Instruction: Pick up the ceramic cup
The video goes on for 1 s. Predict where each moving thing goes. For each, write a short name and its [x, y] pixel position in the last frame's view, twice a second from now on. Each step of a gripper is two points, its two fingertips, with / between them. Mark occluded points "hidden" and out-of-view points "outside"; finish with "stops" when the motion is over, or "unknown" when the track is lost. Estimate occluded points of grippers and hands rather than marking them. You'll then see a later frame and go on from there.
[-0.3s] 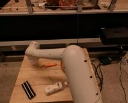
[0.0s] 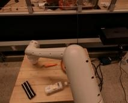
white ceramic cup: [35, 60] [34, 59] [33, 57]
robot's right gripper: [35, 59]/[34, 59] [34, 58]/[34, 58] [34, 57]/[34, 57]

